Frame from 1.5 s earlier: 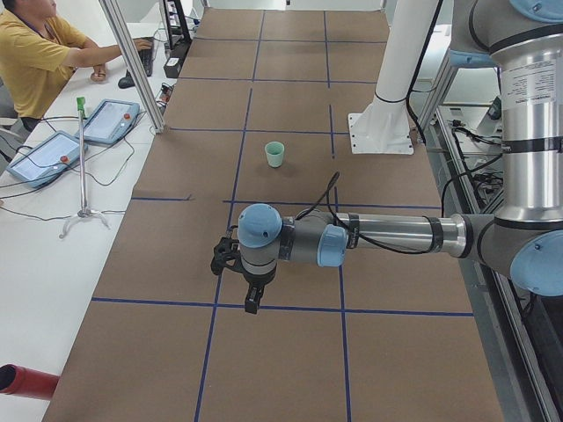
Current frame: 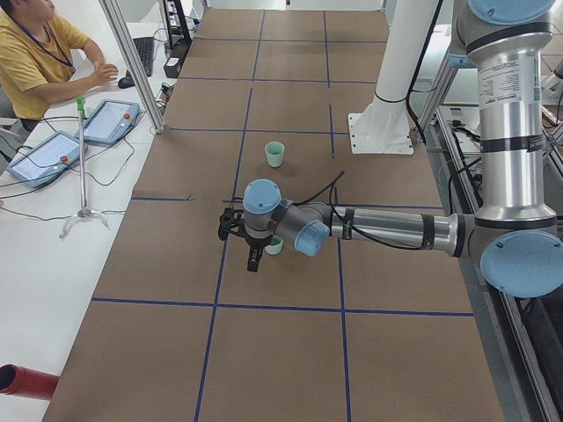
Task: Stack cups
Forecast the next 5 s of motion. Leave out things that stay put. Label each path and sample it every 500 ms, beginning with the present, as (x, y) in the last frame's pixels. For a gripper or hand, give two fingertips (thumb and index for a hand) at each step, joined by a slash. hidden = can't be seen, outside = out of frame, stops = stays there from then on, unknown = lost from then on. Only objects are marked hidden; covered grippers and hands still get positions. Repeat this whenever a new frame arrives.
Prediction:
mint green cup: (274, 243) (274, 243) (274, 243) (271, 232) (263, 194) (262, 161) (270, 136) (272, 138) (273, 142) (274, 147) (274, 150)
robot gripper: (252, 271)/(255, 262) (258, 264)/(261, 256) (265, 258)/(267, 251) (269, 241)/(269, 235) (264, 199)/(264, 194) (265, 163)/(266, 159) (274, 139)/(277, 135) (274, 140)/(279, 135) (270, 151)/(273, 145) (264, 162)/(266, 156) (260, 188)/(261, 180)
human hand on the right: (107, 67)/(117, 69) (112, 70)/(122, 73) (116, 73)/(126, 77) (117, 75)/(126, 78) (108, 73)/(116, 76) (102, 71)/(110, 75) stops

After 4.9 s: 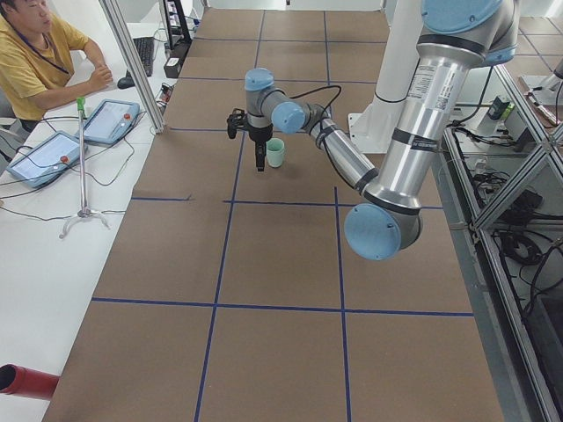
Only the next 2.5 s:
robot gripper: (260, 171)/(261, 164) (257, 243)/(259, 234) (255, 308)/(258, 298) (259, 313)/(263, 303) stops

